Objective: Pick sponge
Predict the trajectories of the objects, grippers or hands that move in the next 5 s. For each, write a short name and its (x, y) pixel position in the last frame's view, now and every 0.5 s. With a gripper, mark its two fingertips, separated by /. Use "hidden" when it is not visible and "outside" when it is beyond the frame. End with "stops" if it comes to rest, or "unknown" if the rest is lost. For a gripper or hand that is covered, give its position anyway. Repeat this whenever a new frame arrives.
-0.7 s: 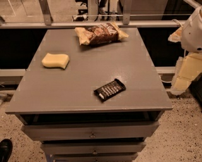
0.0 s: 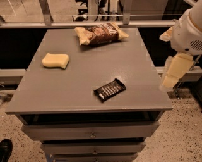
robot gripper: (165, 89)/(161, 38) (139, 82)/(140, 37) (113, 75)/(119, 36) (105, 74)/(113, 37) (97, 72)/(108, 38) (82, 66)/(95, 36) (68, 62)/(84, 34) (59, 64)/(76, 40) (54, 67)/(71, 45) (50, 69)/(65, 49) (51, 69)/(59, 56)

